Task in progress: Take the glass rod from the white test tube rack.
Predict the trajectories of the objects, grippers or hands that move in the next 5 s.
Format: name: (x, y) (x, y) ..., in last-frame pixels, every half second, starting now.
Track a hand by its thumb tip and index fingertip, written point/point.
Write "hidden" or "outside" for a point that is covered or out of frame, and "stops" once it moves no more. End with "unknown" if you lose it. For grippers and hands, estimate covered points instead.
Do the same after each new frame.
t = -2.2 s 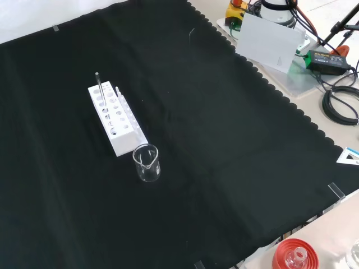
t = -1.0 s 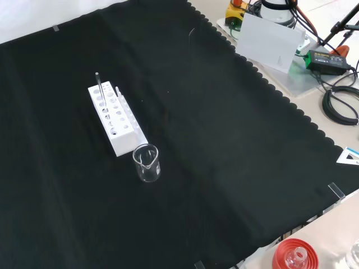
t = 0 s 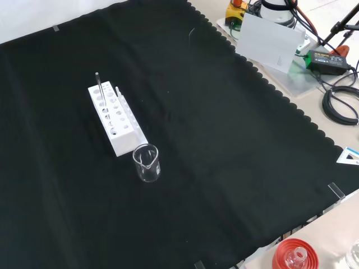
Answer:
white five-fingered robot hand: outside outside outside outside outside outside outside (122, 11)/(73, 10) (122, 26)/(77, 28) (123, 40)/(80, 44) (122, 50)/(83, 55)

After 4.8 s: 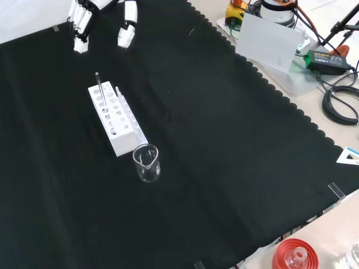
clear glass rod: (105, 105) (105, 105) (105, 105) (105, 105) (105, 105) (105, 105) (105, 105) (105, 105) (104, 105) (103, 103) (103, 96)
white five-fingered robot hand: (123, 45)/(81, 50) (122, 57)/(86, 62) (120, 64)/(84, 71) (118, 71)/(82, 78) (118, 75)/(84, 83) (118, 82)/(88, 91) (114, 84)/(90, 91) (108, 85)/(92, 93) (104, 86)/(94, 89) (103, 84)/(96, 87) (105, 78)/(99, 81)

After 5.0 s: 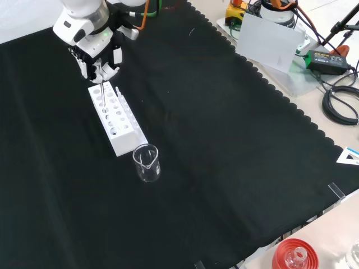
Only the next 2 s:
clear glass rod: (103, 96) (105, 85) (111, 72) (117, 60) (121, 52)
white five-fingered robot hand: (105, 78)/(99, 81) (108, 66)/(100, 69) (115, 52)/(107, 55) (122, 39)/(114, 42) (126, 31)/(118, 34)

